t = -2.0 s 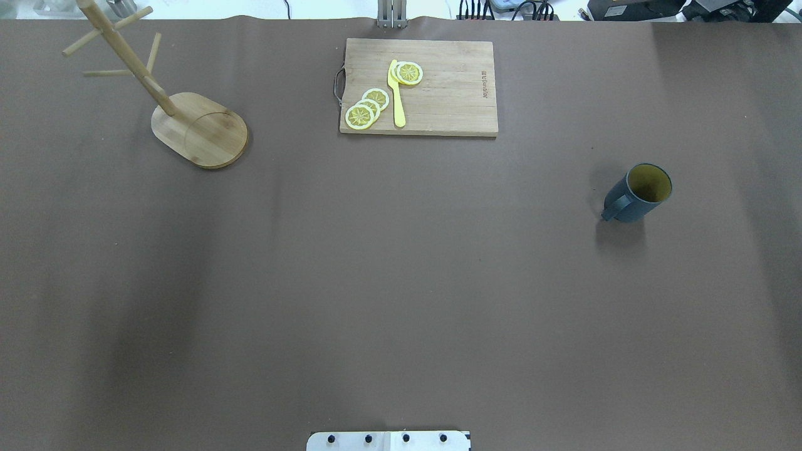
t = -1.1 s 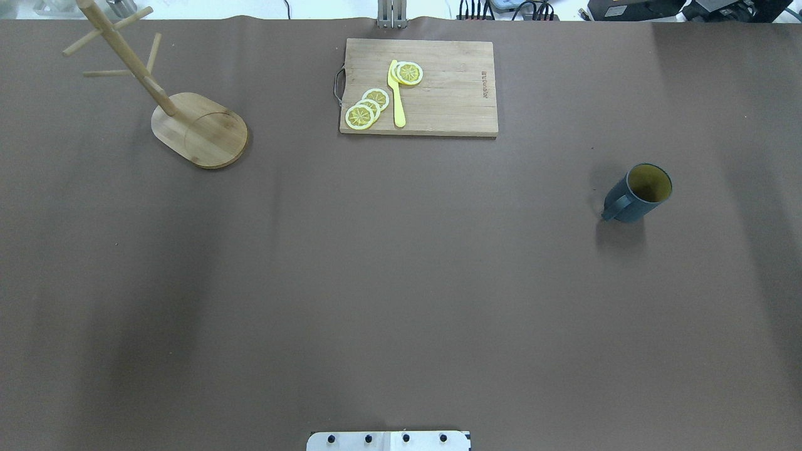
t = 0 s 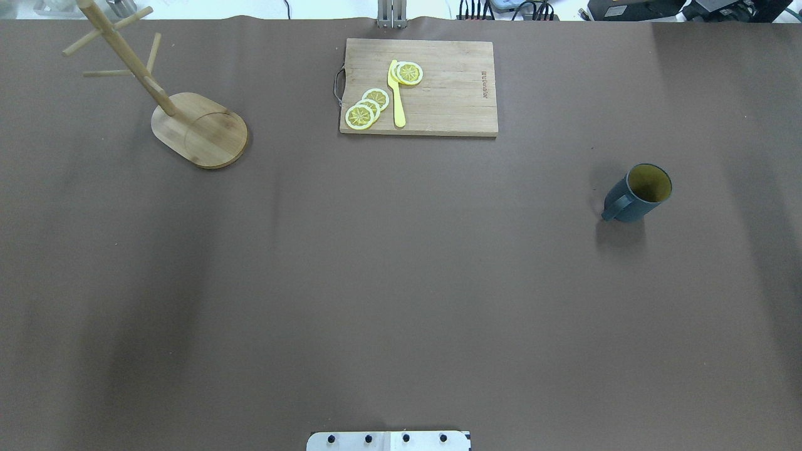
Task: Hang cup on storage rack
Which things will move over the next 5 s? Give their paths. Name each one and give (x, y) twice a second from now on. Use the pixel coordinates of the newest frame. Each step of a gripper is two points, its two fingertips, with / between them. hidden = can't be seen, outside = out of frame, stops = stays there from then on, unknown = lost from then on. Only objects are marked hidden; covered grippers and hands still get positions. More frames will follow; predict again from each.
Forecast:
blue mug with yellow interior: (637, 193) (637, 193) (637, 193) (637, 193) (631, 189) (587, 180) (483, 190) (440, 219) (398, 248) (381, 266) (380, 278)
robot's right gripper: outside (690, 179)/(735, 180) (649, 182)/(692, 184) (647, 186)/(679, 188) (657, 190)/(660, 191) (616, 177)/(618, 177) (505, 188)/(506, 188) (435, 217)/(437, 217) (409, 247)/(411, 246) (403, 265)/(405, 265) (396, 272)/(410, 269)

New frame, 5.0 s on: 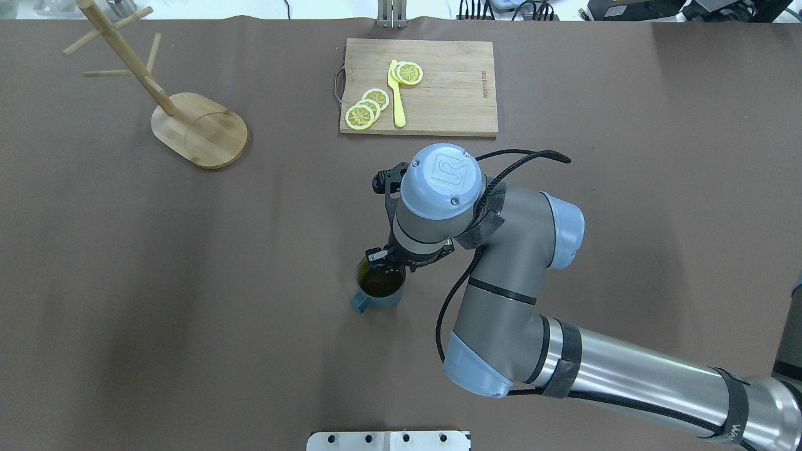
blue mug with yellow interior: (380, 279) (380, 279) (380, 279) (380, 279) (380, 279) (380, 279) (380, 279) (380, 279) (380, 279) (381, 273) (370, 228)
robot's left gripper: outside outside (80, 166)/(107, 183) (190, 213)/(218, 237) (254, 275)/(284, 304) (301, 307)/(335, 342) (340, 296)/(374, 333) (332, 280)/(365, 314) (340, 279)/(371, 311) (358, 291)/(368, 300) (361, 277)/(369, 283)
robot's right gripper: (395, 272)/(410, 269) (401, 253)/(422, 249) (458, 213)/(478, 212) (577, 168)/(607, 168) (679, 155)/(712, 155) (711, 148)/(745, 148) (733, 140)/(783, 141) (739, 139)/(790, 141) (737, 137)/(788, 138) (735, 134)/(786, 136) (741, 129)/(792, 131)

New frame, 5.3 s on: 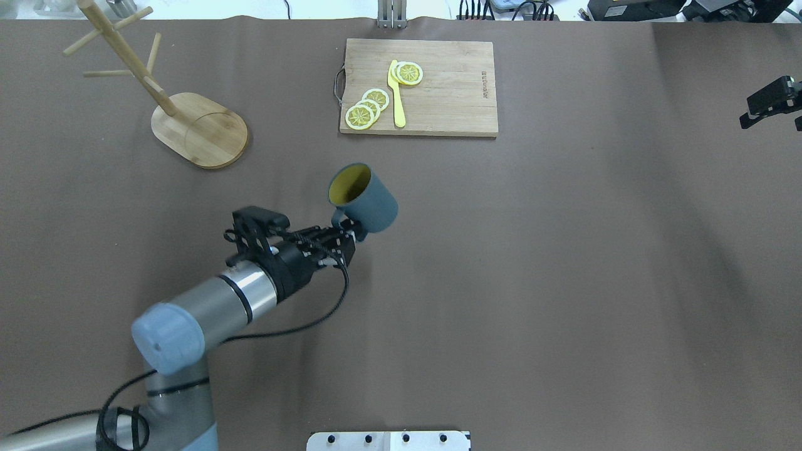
blue mug with yellow interior: (363, 199) (304, 93) (259, 20) (228, 12) (196, 4) (174, 9) (158, 17) (154, 24) stops
robot's left gripper: (350, 228)/(359, 231) (298, 116)/(303, 110) (254, 31)/(253, 18) outside outside (175, 10)/outside (160, 20)/(151, 9) (156, 29)/(145, 14) (148, 66)/(114, 18) (127, 114)/(107, 62) (77, 130)/(79, 97)
robot's right gripper: (744, 129)/(795, 131) (769, 130)/outside (782, 131)/outside stops

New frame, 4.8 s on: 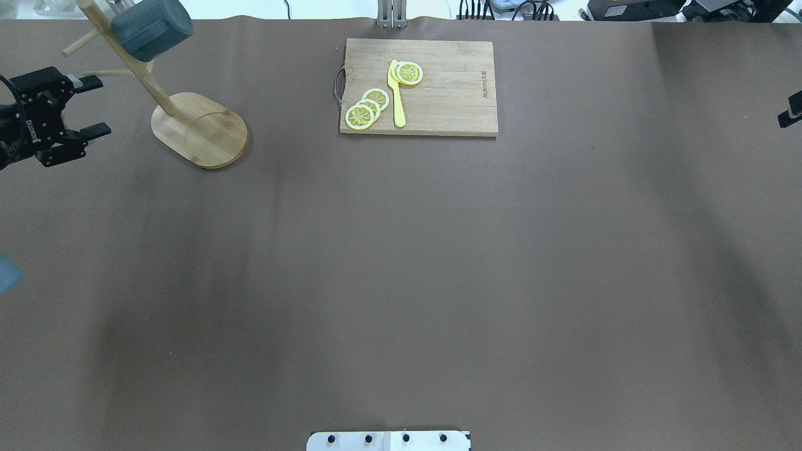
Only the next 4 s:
robot's left gripper: (108, 125)/(101, 83) (24, 131)/(38, 113) outside outside outside outside outside outside outside
robot's right gripper: (782, 128)/outside (784, 131)/outside (789, 130)/outside (792, 132)/outside outside outside outside stops

